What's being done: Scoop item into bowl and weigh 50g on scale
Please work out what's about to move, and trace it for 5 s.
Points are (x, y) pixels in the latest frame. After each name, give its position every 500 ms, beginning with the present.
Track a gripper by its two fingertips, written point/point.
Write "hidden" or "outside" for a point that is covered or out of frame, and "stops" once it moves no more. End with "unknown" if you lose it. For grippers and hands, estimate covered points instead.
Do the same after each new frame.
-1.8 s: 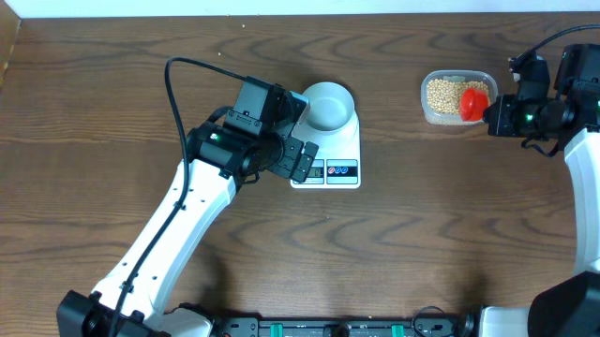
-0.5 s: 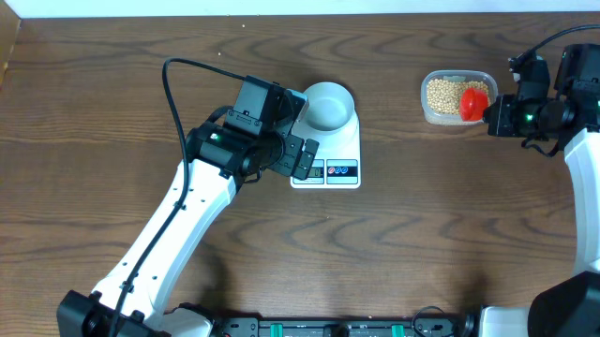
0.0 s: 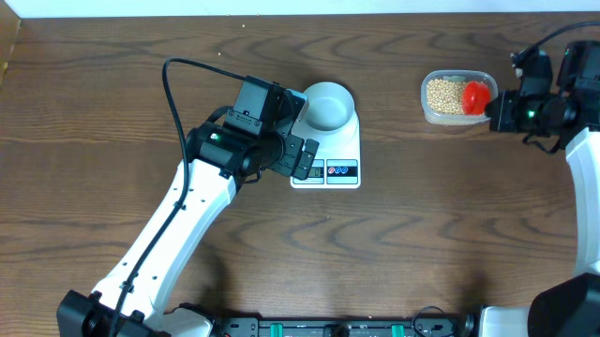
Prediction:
red plastic scoop: (479, 99) (493, 69) (481, 89) (477, 95) (468, 98) (462, 99) (461, 99) (462, 98) (471, 91) (480, 84) (486, 75)
robot's right gripper: (488, 108)/(488, 108) (497, 83)/(497, 83) (490, 96)/(490, 96) (484, 100)/(484, 100) (463, 108)/(463, 108) (471, 111)/(471, 111) (465, 109)/(465, 109) (474, 109)/(474, 109) (482, 109)/(482, 109) (500, 104)/(500, 104) (504, 94)/(504, 94)

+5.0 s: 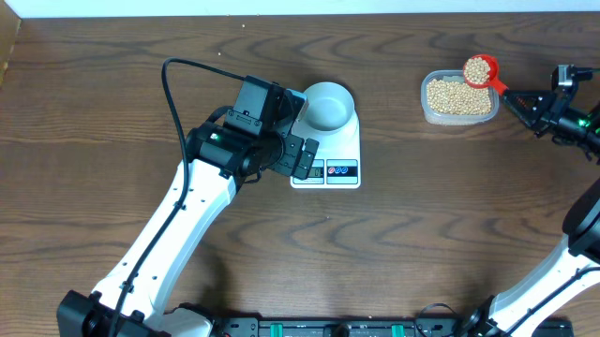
red plastic scoop: (486, 75) (447, 74) (404, 72) (363, 70) (345, 81) (342, 97) (343, 95) (336, 104) (333, 103) (332, 96) (333, 85)
robot's right gripper: (504, 94)/(504, 94) (465, 91)/(465, 91) (426, 84)/(426, 84) (385, 80)/(385, 80) (368, 88)/(368, 88) (363, 103)/(363, 103) (359, 103)/(359, 103) (352, 112)/(352, 112) (347, 108)/(347, 108) (341, 109)/(341, 109) (346, 95)/(346, 95)

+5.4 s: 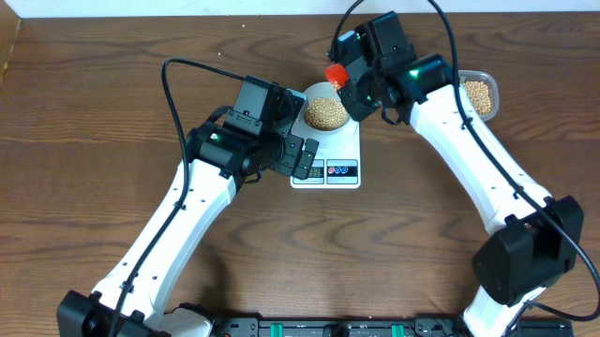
red plastic scoop: (337, 78) (334, 78) (364, 66) (442, 61) (481, 69) (487, 89) (485, 96) (478, 96) (472, 97) (467, 97) (462, 97)
robot's right gripper: (350, 93)/(350, 93) (347, 91)/(347, 91) (371, 80)/(371, 80) (459, 70)/(459, 70) (493, 78)/(493, 78) (493, 102)/(493, 102) (490, 109)/(490, 109) (482, 108)/(482, 108) (469, 108)/(469, 108) stops

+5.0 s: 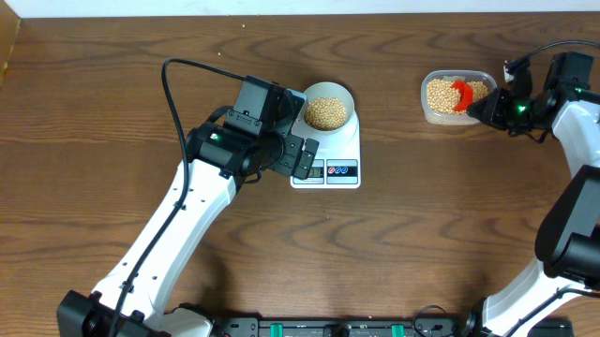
red plastic scoop: (462, 97) (472, 94) (481, 82) (435, 74) (386, 72) (354, 89) (346, 95) stops
robot's right gripper: (469, 109)/(469, 109) (487, 106)/(487, 106) (496, 98)/(496, 98) (453, 87)/(453, 87) (401, 86)/(401, 86) (372, 100)/(372, 100) (363, 106)/(363, 106) (356, 110)/(356, 110) stops

